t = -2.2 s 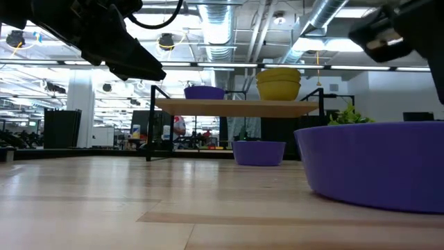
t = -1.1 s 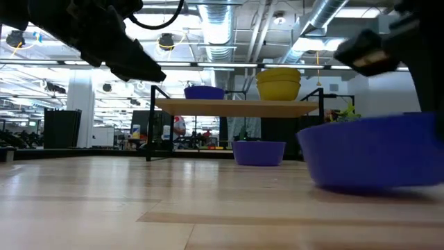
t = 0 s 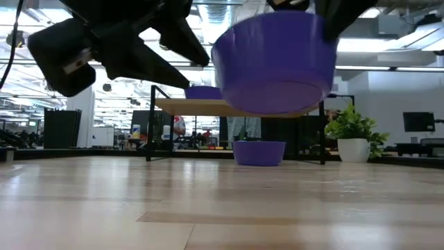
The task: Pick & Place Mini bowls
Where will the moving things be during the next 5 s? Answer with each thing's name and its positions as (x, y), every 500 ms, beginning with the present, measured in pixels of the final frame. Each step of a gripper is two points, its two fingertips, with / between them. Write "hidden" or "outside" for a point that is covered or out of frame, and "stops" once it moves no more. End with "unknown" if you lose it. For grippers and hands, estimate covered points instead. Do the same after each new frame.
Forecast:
purple mini bowl: (275, 62) (250, 63) (248, 62) (241, 56) (233, 63) (226, 81) (220, 89) (220, 88) (220, 70) (213, 50) (206, 53)
robot's left gripper: (210, 62)/(190, 80) (215, 56)/(195, 76) (209, 60)/(198, 71) (198, 65)/(195, 67) (206, 57)/(206, 57) (197, 85)/(197, 85) (195, 96)/(195, 96) (196, 95)/(195, 95) (205, 82)/(205, 82) (198, 36)/(198, 36) (209, 42)/(209, 42)
robot's right gripper: (322, 40)/(322, 40) (293, 42)/(293, 42) (292, 39)/(292, 39) (284, 30)/(284, 30) outside outside outside (302, 1)/(299, 9) outside/(307, 5) outside outside

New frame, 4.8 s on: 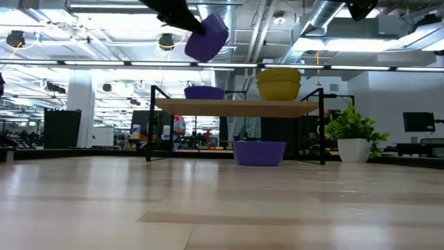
purple mini bowl: (207, 38) (204, 76) (204, 83) (204, 87) (204, 90) stops
robot's left gripper: (205, 33)/(205, 33) (207, 72)/(207, 72) (205, 81)/(205, 81) (204, 81)/(204, 81) (203, 81)/(204, 82) (204, 58)/(205, 58) (181, 56)/(179, 51) (170, 58)/(166, 53) stops
robot's right gripper: outside outside outside outside outside outside (300, 34)/(297, 40) (272, 95)/(272, 95) (264, 125)/(264, 122) (268, 144)/(267, 141) (268, 146)/(267, 144)

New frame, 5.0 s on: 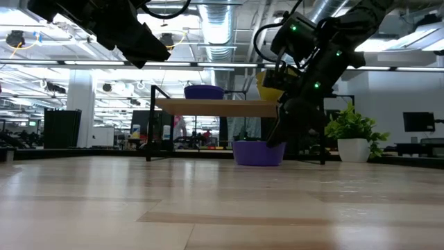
purple mini bowl: (259, 153) (273, 150) (264, 113) (268, 92) (276, 100) (271, 127) (262, 126) (262, 122) (243, 101) (224, 80) (200, 40)
robot's left gripper: (170, 57)/(166, 51) (171, 57)/(166, 52) (169, 70)/(165, 65) (193, 99)/(187, 102) (210, 113)/(203, 122) (228, 123)/(215, 143) (230, 117)/(212, 137) (227, 118)/(222, 124) (223, 120)/(223, 120) (226, 115)/(226, 115) (195, 34)/(195, 34)
robot's right gripper: (268, 146)/(267, 144) (274, 147)/(273, 147) (270, 95)/(270, 95) (285, 65)/(285, 65) (300, 70)/(300, 70) (300, 100)/(300, 100) (285, 96)/(285, 96) (290, 92)/(290, 92) (272, 69)/(268, 73) outside/(291, 7) (300, 30)/(298, 38)

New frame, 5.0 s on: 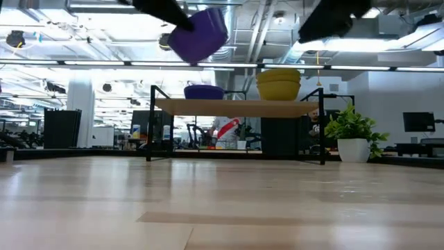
purple mini bowl: (198, 36) (203, 47) (206, 58) (203, 77) (205, 84) (204, 86) (204, 86) (204, 86) (204, 86) (204, 91) (204, 92)
robot's left gripper: (194, 31)/(194, 31) (199, 43)/(199, 43) (208, 52)/(208, 52) (206, 74)/(206, 74) (206, 78)/(206, 79) (205, 78)/(206, 79) (210, 62)/(211, 64) (209, 69)/(210, 75) (213, 58)/(216, 64) (208, 71)/(209, 75) (204, 50)/(206, 54)
robot's right gripper: (300, 34)/(299, 41) (295, 59)/(296, 67) (292, 73)/(292, 79) (289, 80)/(290, 85) stops

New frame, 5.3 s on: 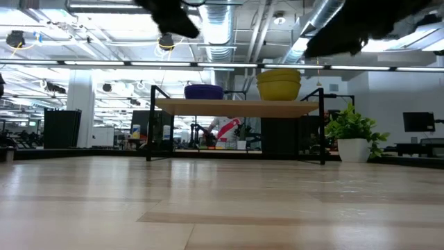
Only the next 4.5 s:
robot's left gripper: (200, 39)/(201, 36) (160, 27)/(156, 19) (160, 34)/(157, 29) (159, 68)/(160, 63) (143, 51)/(141, 46) (131, 32)/(127, 25) (123, 28)/(118, 21) (117, 29)/(112, 22) (118, 47)/(113, 40) (118, 46)/(113, 40)
robot's right gripper: (305, 53)/(303, 60) outside outside outside outside outside/(395, 2) (419, 7)/(397, 21) (430, 16)/(405, 30) (438, 38)/(410, 50) (437, 40)/(411, 54)

